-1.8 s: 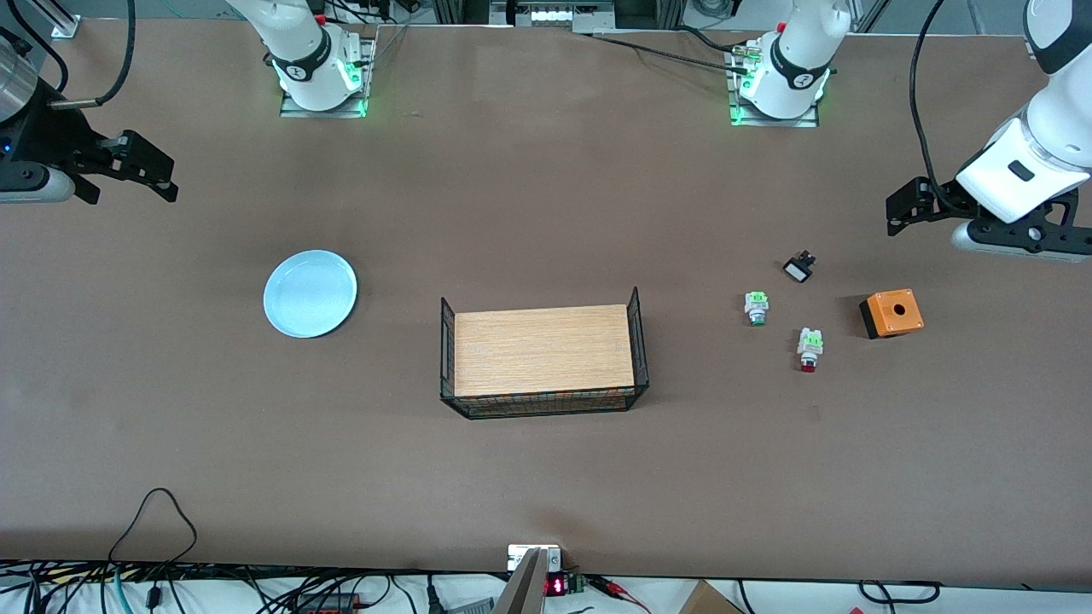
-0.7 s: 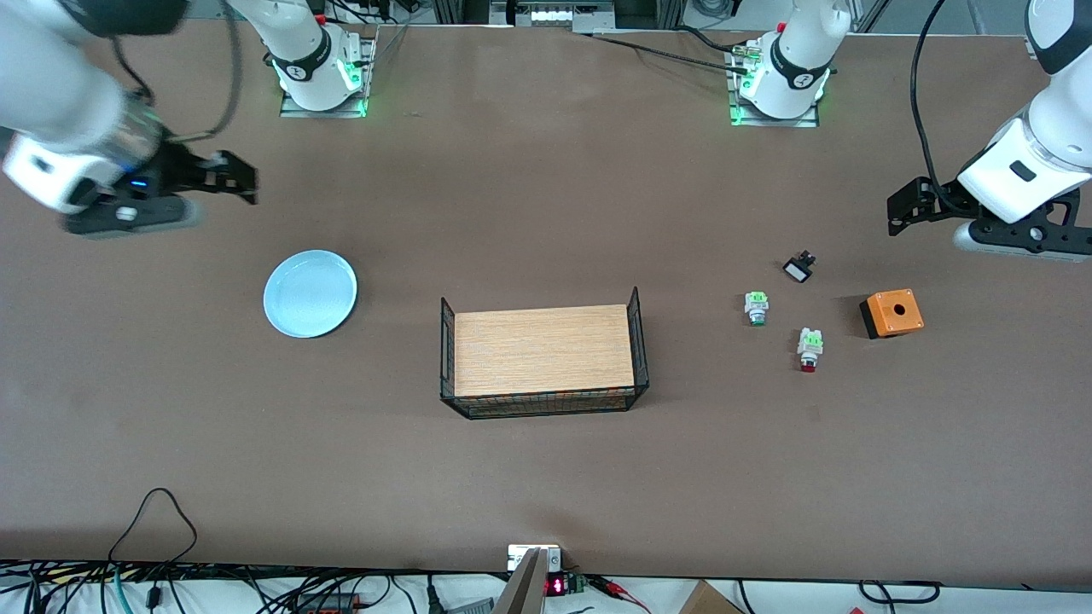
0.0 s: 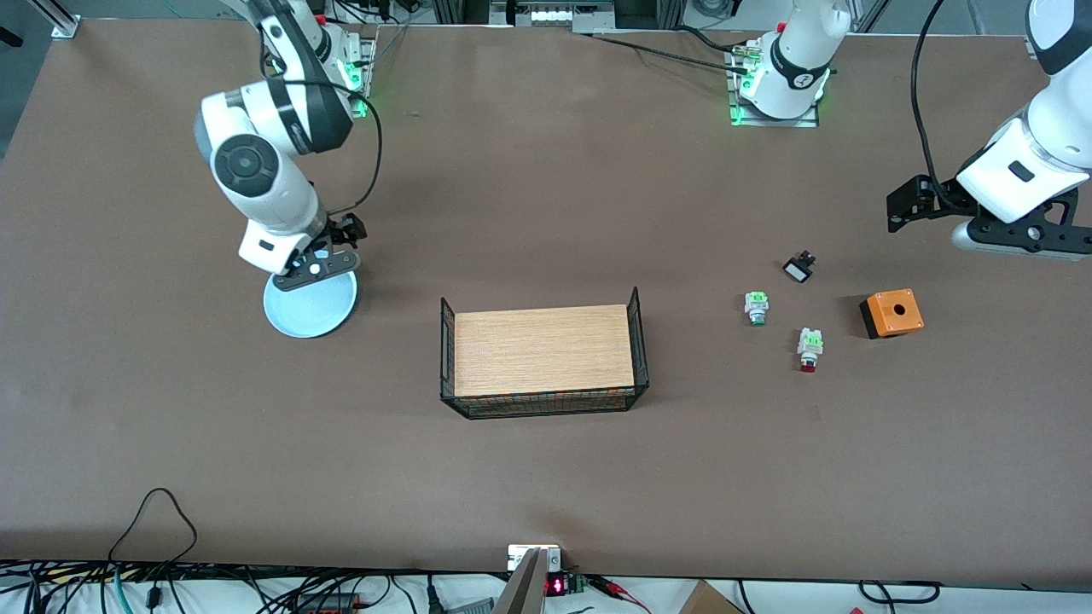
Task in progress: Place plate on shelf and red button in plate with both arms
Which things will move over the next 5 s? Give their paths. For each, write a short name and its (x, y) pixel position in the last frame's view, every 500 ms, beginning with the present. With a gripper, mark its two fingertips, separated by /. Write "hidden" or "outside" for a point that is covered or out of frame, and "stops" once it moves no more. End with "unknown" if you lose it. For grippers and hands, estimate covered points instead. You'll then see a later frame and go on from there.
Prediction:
light blue plate: (311, 293) (311, 293) (311, 293) (308, 296) (314, 309) (313, 314) (359, 294) (429, 293) (498, 301) (540, 309) (542, 318)
robot's right gripper: (301, 260)/(350, 245) (320, 276)/(363, 260) (331, 284)/(360, 273) (346, 280)/(349, 279) (349, 283)/(350, 282) (343, 281)/(344, 280) (388, 243)/(390, 242) (470, 231)/(471, 230) (525, 249)/(525, 248) (549, 264)/(549, 262) (546, 277)/(548, 265)

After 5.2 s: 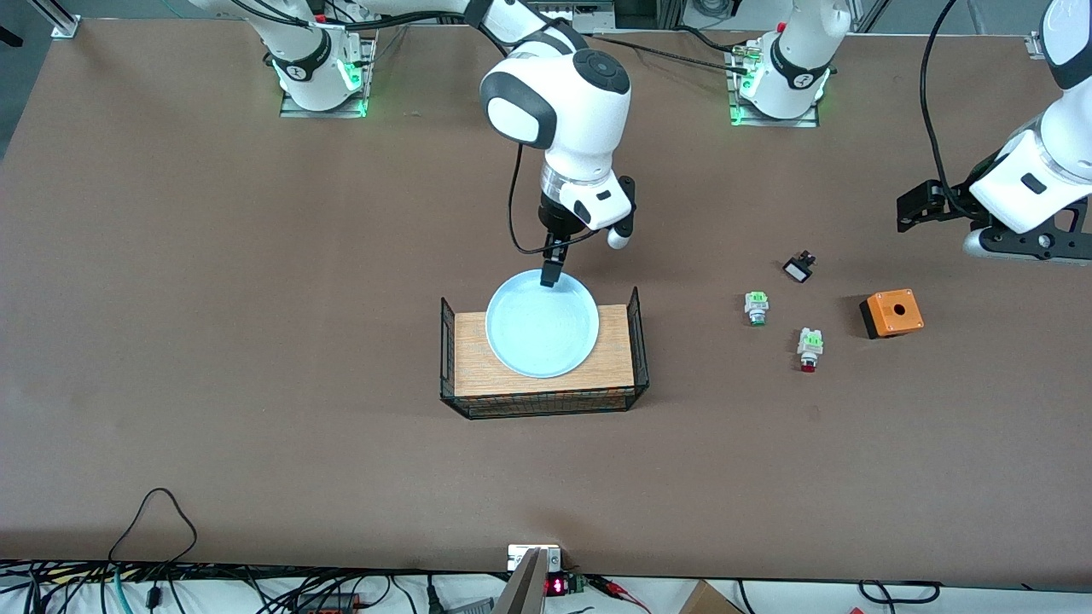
red push button: (810, 350) (810, 350) (810, 350) (810, 350) (810, 350) (813, 353) (816, 347) (761, 307) hidden hidden hidden
robot's left gripper: (901, 226)/(969, 231) (894, 239)/(958, 243) (842, 301)/(895, 306) (805, 343)/(851, 348) (793, 343)/(835, 348) (800, 347)/(819, 350) (809, 341)/(830, 344) (766, 291)/(791, 297) (624, 247)/(650, 249) (546, 277)/(570, 278) (539, 311)/(561, 311)
robot's right gripper: (546, 284)/(551, 259) (458, 289)/(488, 245) (304, 294)/(364, 257) (168, 273)/(241, 257) (114, 217)/(185, 215) (127, 205)/(193, 204) (117, 202)/(183, 202) (108, 200)/(176, 202) stops

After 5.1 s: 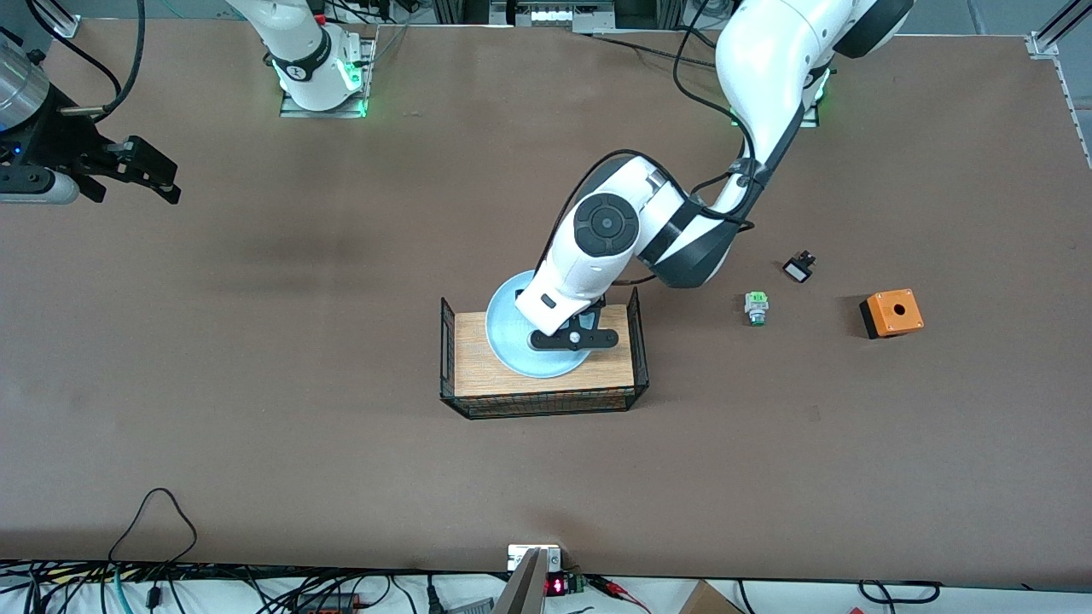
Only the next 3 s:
robot's left gripper: (539, 314)/(561, 314) (529, 320)/(571, 319) (571, 271)/(630, 268) (703, 241)/(769, 244) (827, 235)/(896, 245) (890, 222)/(959, 227) (887, 223)/(957, 229)

